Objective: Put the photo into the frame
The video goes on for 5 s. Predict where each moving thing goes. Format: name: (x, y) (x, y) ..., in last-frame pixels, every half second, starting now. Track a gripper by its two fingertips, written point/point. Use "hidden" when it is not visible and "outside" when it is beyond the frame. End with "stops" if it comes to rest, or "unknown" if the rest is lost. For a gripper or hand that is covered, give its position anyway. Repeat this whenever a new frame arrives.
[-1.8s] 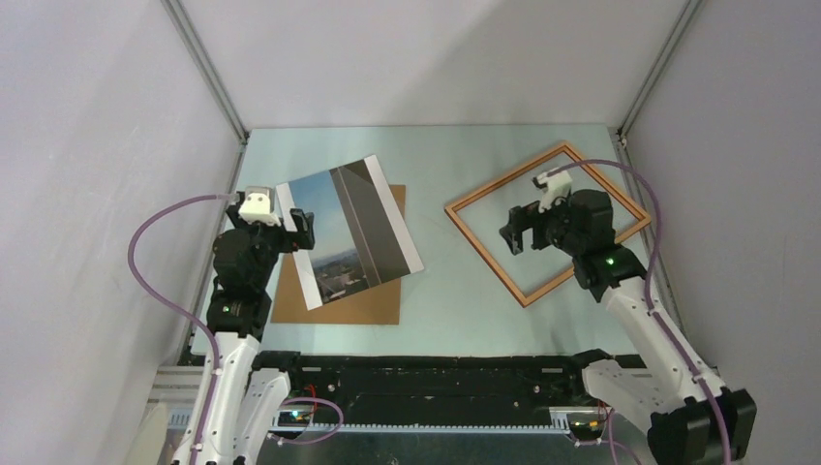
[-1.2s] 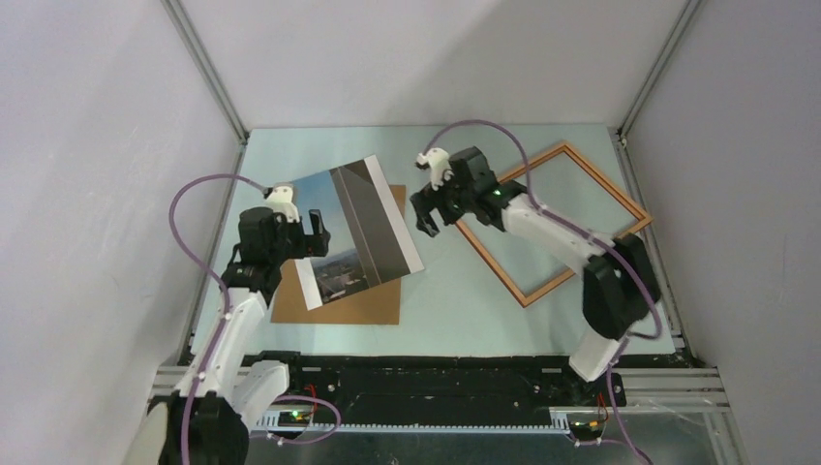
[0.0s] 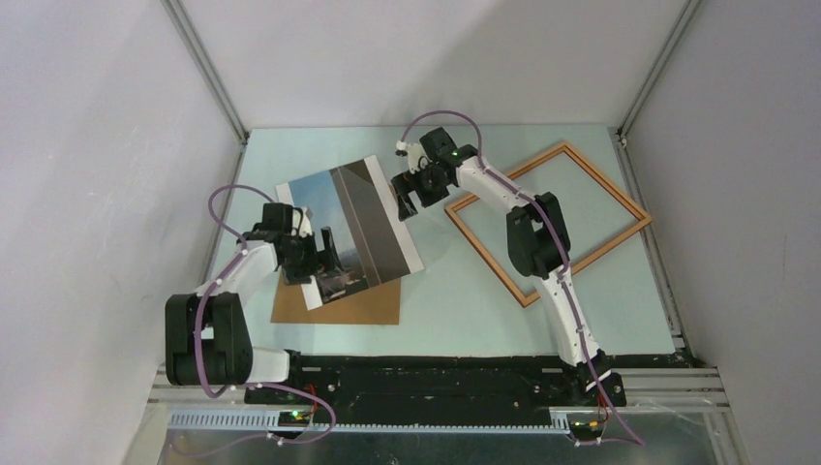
wooden picture frame: (546, 218) (546, 218) (546, 218) (548, 218) (560, 218) (561, 228) (545, 234) (525, 231) (510, 226) (499, 222) (499, 222)
robot's left gripper: (311, 280)/(342, 270) (312, 283)/(342, 272) (312, 280)/(341, 269) (311, 276)/(341, 266) (310, 274)/(340, 264) (307, 257)/(337, 249) (308, 250)/(338, 242) (307, 247)/(337, 240) (302, 252)/(334, 245) (287, 259)/(320, 251) (271, 275)/(302, 261)
robot's right gripper: (402, 218)/(424, 206) (415, 225)/(437, 214) (434, 215)/(458, 197) (470, 246)/(489, 230) (492, 248)/(494, 246) (515, 280)/(517, 276) (510, 301)/(511, 297) (509, 301)/(509, 297) (505, 296)/(505, 292) (478, 285)/(484, 253) (409, 232)/(425, 205)

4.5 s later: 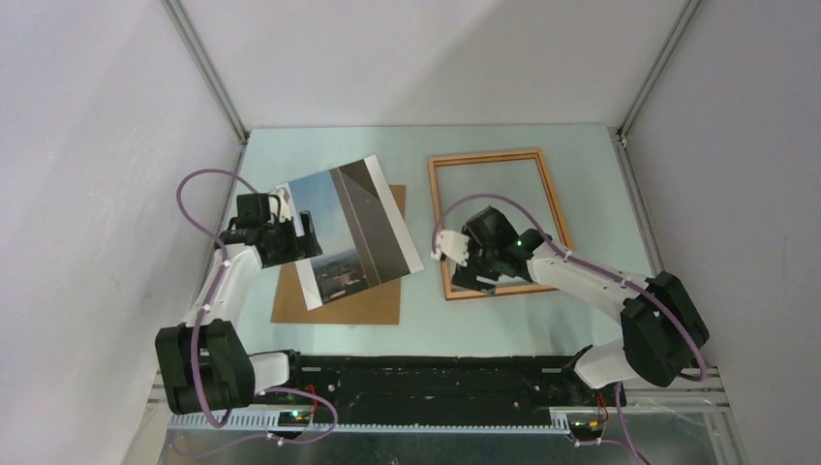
clear plastic sheet: (346, 229) (346, 229) (346, 229) (346, 229) (347, 229) (348, 228) (349, 227) (349, 227) (349, 227) (357, 231) (364, 234)
robot's left gripper: (286, 259)/(319, 251) (270, 275)/(302, 261) (272, 278)/(301, 260) (279, 274)/(305, 256) (282, 268)/(307, 248) (285, 262)/(308, 240) (286, 259)/(308, 238) (286, 257)/(309, 237) (286, 257)/(309, 237) (287, 256)/(312, 239) (297, 254)/(323, 241)
robot's right gripper: (477, 284)/(483, 252) (409, 231)/(425, 205) (389, 231)/(407, 215) (395, 228)/(415, 218) (395, 228)/(415, 220) (393, 227)/(412, 220) (391, 227)/(408, 222) (395, 224)/(409, 224) (397, 228)/(408, 229) (395, 227)/(404, 230) (390, 230)/(400, 235)

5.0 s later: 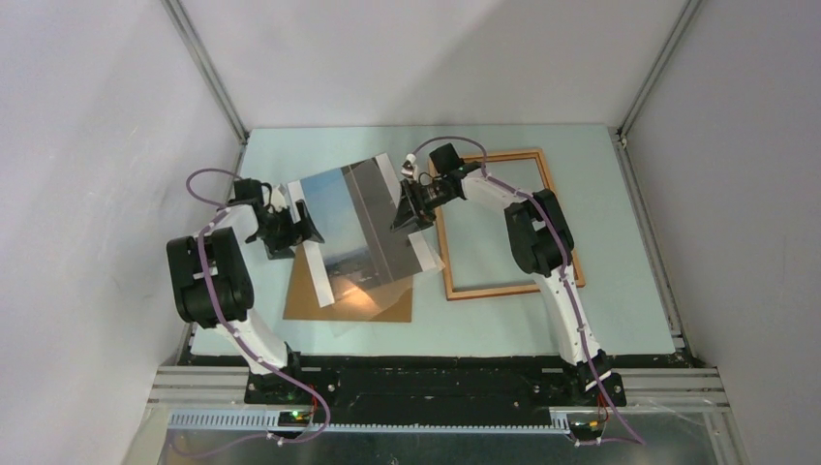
clear plastic sheet: (364, 234) (366, 230) (368, 230) (373, 229) (403, 219) (470, 215) (504, 216) (508, 218) (506, 218) stops
robot's left gripper: (297, 254)/(323, 241) (301, 254)/(327, 241) (300, 254)/(327, 242) (294, 244)/(322, 234) (291, 233)/(320, 224) (311, 212)/(339, 205) (351, 200)/(378, 198) (376, 200)/(403, 200) stops
robot's right gripper: (391, 231)/(400, 235) (381, 221)/(388, 224) (388, 223)/(388, 223) (396, 219)/(396, 219) (428, 198)/(428, 198) (497, 193)/(497, 193) (534, 207)/(534, 207) (539, 214)/(539, 214) (539, 209)/(539, 209) (535, 203)/(535, 203) (533, 201)/(533, 201)

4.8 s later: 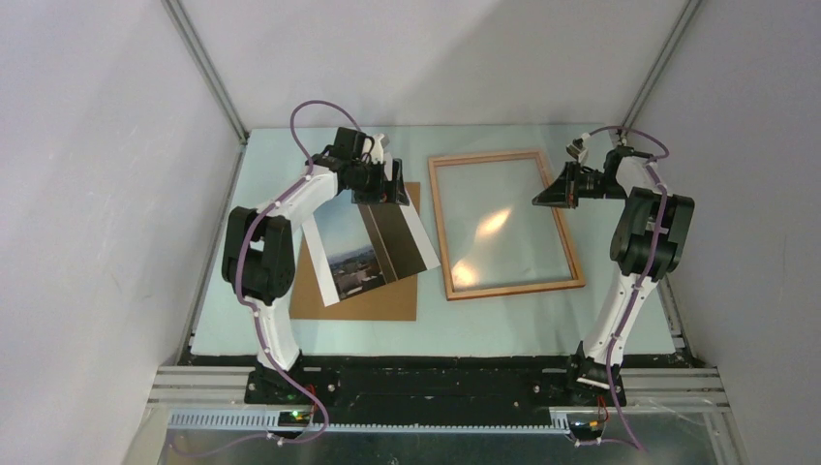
clear plastic sheet: (500, 215) (500, 215) (500, 218) (498, 222) (495, 226) stops
robot's left gripper: (380, 203)/(408, 203) (380, 204)/(408, 204) (411, 202)/(435, 200) (427, 209)/(450, 206) (428, 215)/(447, 212) (427, 223)/(437, 222) stops
robot's right gripper: (533, 201)/(533, 201) (534, 203)/(534, 203) (537, 204)/(537, 204) (534, 212)/(534, 212) (530, 218)/(530, 218) (527, 227)/(527, 227) (527, 227)/(527, 227) (526, 224)/(526, 224) stops

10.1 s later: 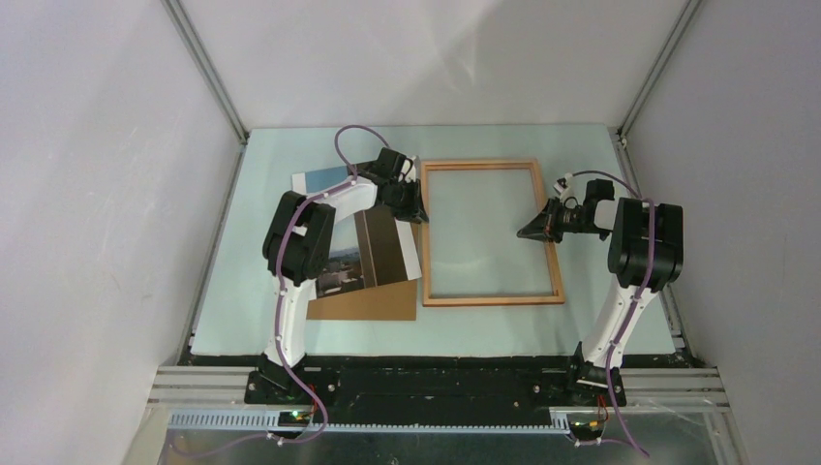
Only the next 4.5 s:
robot's left gripper: (424, 222)/(428, 221) (420, 222)/(435, 221) (417, 216)/(444, 217) (435, 193)/(463, 201) (478, 199)/(504, 214) (490, 213)/(516, 227) (495, 222)/(520, 235) stops

